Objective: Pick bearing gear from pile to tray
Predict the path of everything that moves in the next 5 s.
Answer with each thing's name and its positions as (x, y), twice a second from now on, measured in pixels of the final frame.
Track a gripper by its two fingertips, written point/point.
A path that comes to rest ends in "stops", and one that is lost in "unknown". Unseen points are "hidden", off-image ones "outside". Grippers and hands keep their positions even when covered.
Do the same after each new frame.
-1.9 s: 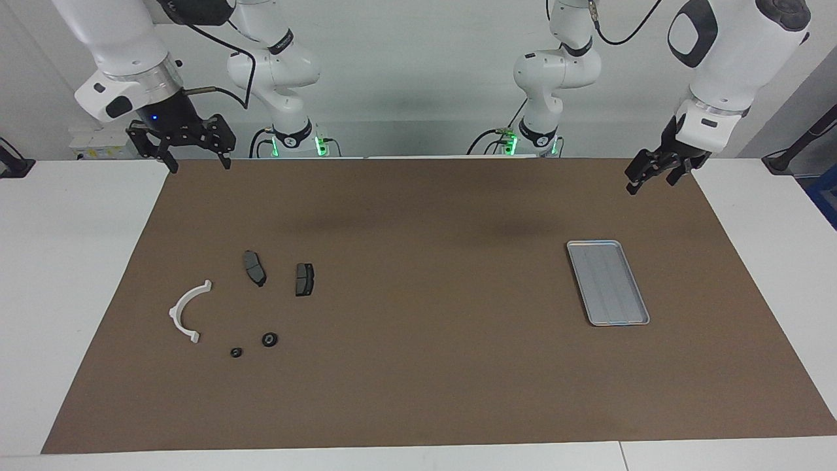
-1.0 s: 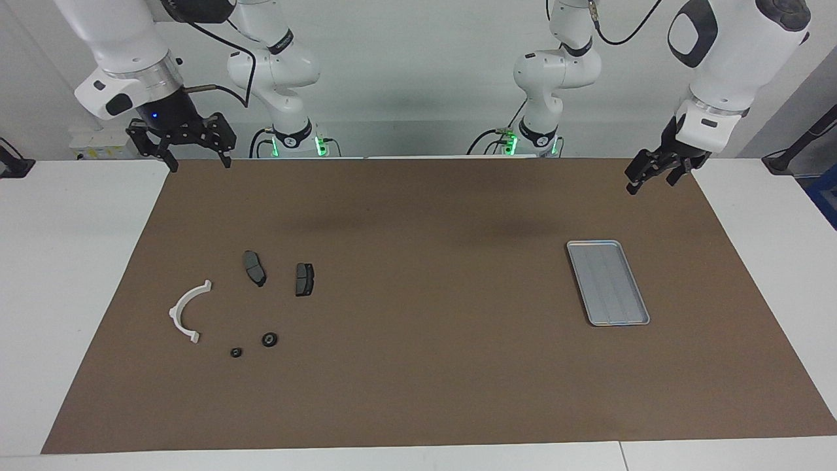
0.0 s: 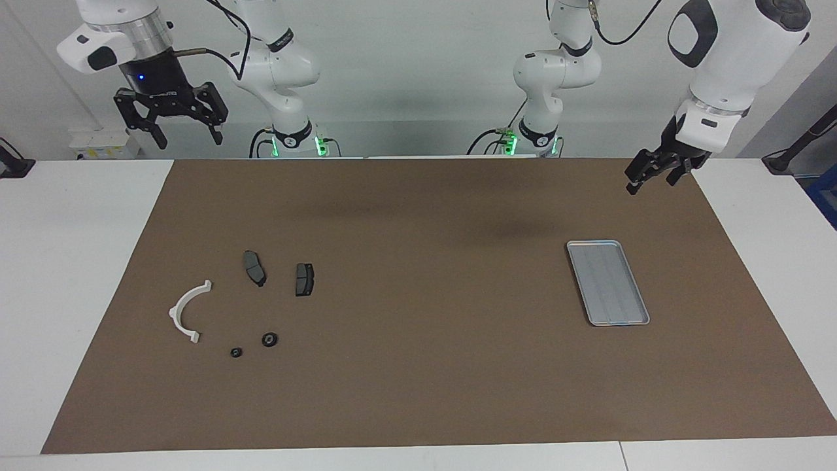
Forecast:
robot's right gripper: (175, 152)/(227, 147) (184, 167)/(234, 160) (185, 194)/(233, 186) (213, 226)/(258, 220) (225, 284)/(267, 280) (237, 324)/(277, 323) (248, 334)/(287, 337) (250, 337)/(289, 341) (252, 344)/(288, 349) stops

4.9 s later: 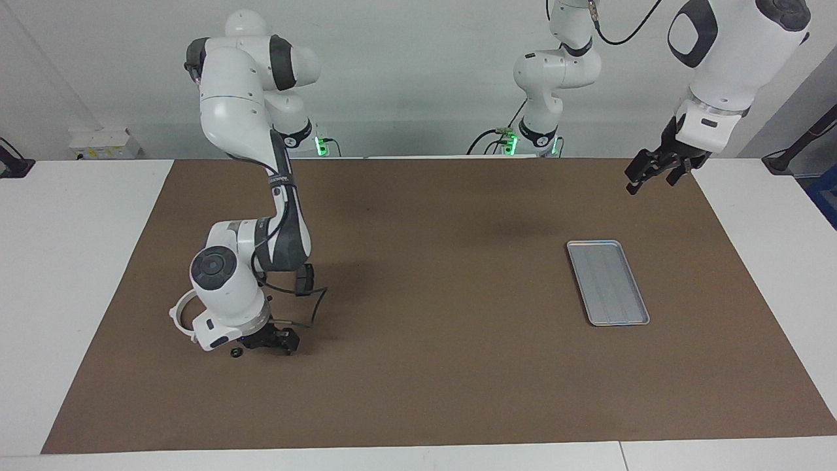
larger black bearing gear: (269, 339) (269, 339) (269, 339) (269, 340) (272, 316) (334, 255) (416, 225) (453, 245) (460, 268) stops
robot's right gripper: (250, 345)/(287, 352) (254, 337)/(287, 343) (259, 337)/(284, 342) (263, 339)/(277, 342) (265, 310)/(280, 312) (335, 234)/(351, 238) (428, 208)/(441, 215) (450, 245)/(461, 252) (455, 265)/(465, 272) (451, 266)/(465, 275) (400, 258)/(434, 277)

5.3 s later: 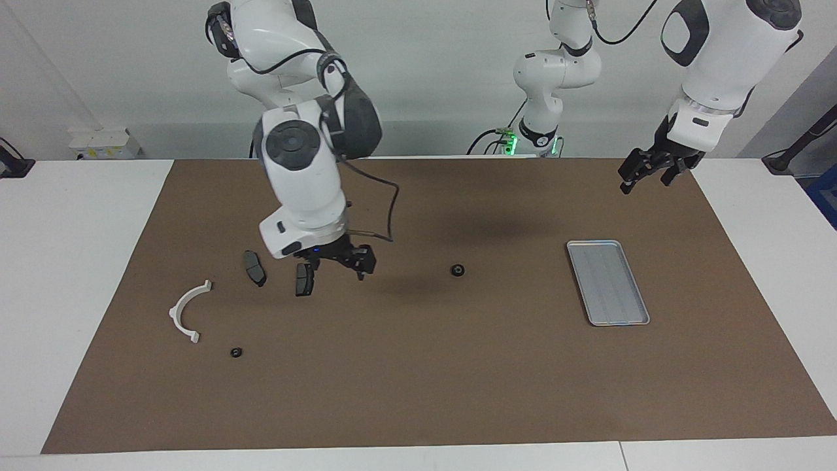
larger black bearing gear: (458, 270) (458, 270) (458, 270) (458, 270) (458, 270) (458, 270) (458, 270) (458, 270) (460, 271) (546, 264) (581, 262)
smaller black bearing gear: (235, 352) (235, 352) (235, 352) (235, 352) (235, 352) (235, 352) (235, 352) (235, 352) (235, 352) (237, 339) (257, 299)
robot's left gripper: (628, 190)/(665, 182) (556, 211)/(591, 201) (485, 257)/(517, 245) (449, 277)/(476, 265) (447, 277)/(471, 267) (445, 276)/(466, 267) (447, 277)/(465, 269) (449, 277)/(465, 271) (457, 275)/(467, 270) (547, 266)/(558, 262) (592, 265)/(604, 263)
robot's right gripper: (321, 266)/(362, 276) (201, 310)/(247, 307) (199, 343)/(243, 340) (208, 348)/(250, 345) (216, 349)/(253, 346) (217, 352)/(250, 350) (219, 356)/(248, 354) (224, 356)/(249, 354) (229, 355)/(239, 354) (230, 338)/(240, 338) (288, 256)/(299, 258)

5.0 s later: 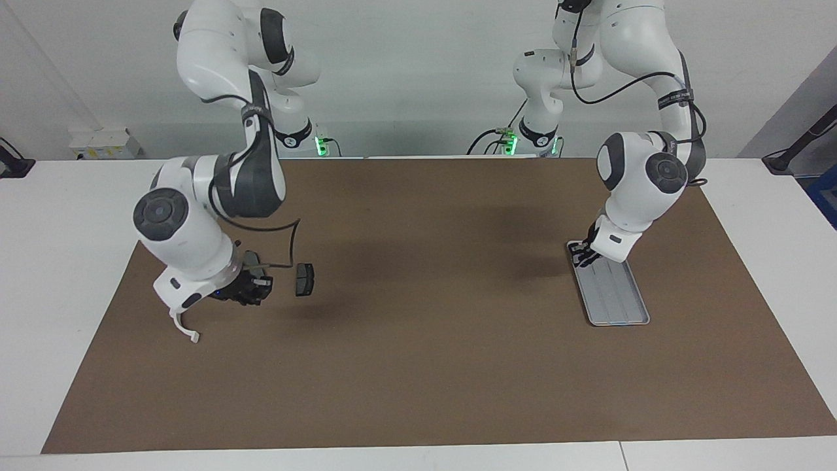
larger black bearing gear: (581, 262) (601, 265) stops
smaller black bearing gear: (252, 301) (412, 228) (458, 245) (464, 272) stops
robot's left gripper: (591, 265)/(603, 263) (600, 267)/(612, 265) (597, 265)/(608, 264) (594, 266)/(605, 264) (591, 265)/(618, 263) (579, 271)/(610, 264) (496, 268)/(525, 256) (448, 281)/(472, 268) (454, 284)/(472, 274) stops
robot's right gripper: (285, 259)/(296, 260) (408, 220)/(417, 224) (449, 244)/(457, 249) (456, 270)/(463, 275) (456, 273)/(464, 279) (426, 261)/(453, 282) (353, 249)/(391, 265) (244, 251)/(292, 251) (189, 247)/(240, 244) (167, 210)/(220, 205) (176, 159)/(226, 154)

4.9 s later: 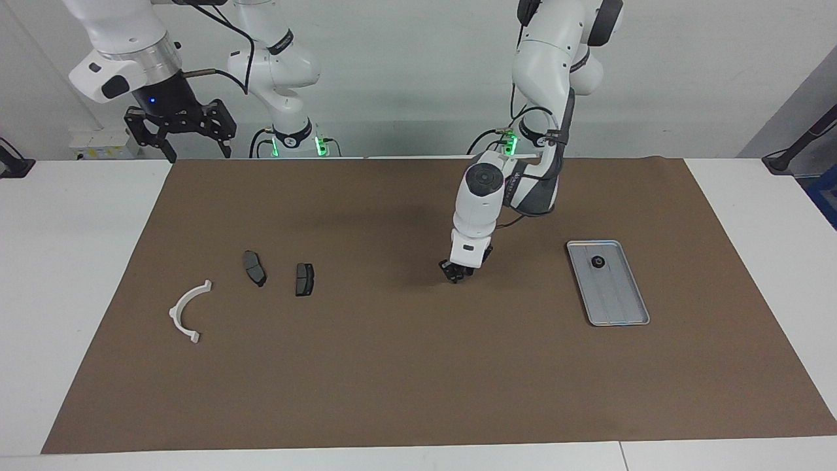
smaller black bearing gear: (459, 275) (459, 276) (522, 275) (584, 280) (612, 290) stops
robot's left gripper: (454, 282)/(468, 274) (459, 279)/(466, 275) (561, 276)/(569, 273) (614, 281)/(622, 279) (615, 294)/(622, 291) (611, 298)/(619, 295) (609, 299)/(617, 296) (605, 292)/(634, 281) (625, 236)/(658, 225) (634, 201)/(670, 189) (628, 185)/(665, 175)

